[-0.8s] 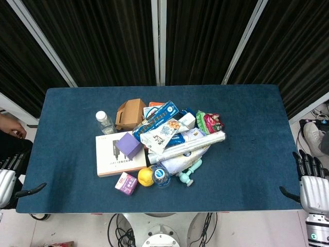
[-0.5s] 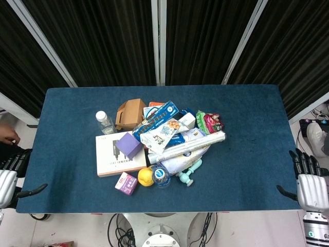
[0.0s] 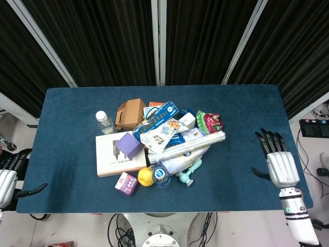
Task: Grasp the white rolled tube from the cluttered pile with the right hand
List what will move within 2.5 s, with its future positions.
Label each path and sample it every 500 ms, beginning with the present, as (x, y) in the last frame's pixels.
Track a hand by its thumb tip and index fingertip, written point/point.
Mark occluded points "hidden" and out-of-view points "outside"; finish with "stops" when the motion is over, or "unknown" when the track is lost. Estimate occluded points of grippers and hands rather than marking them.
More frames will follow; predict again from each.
right robot hand: (252, 168)/(256, 132) (203, 160)/(194, 128) (193, 157)/(187, 133) (186, 155)/(182, 138) (187, 155)/(184, 140) (188, 152)/(185, 138)

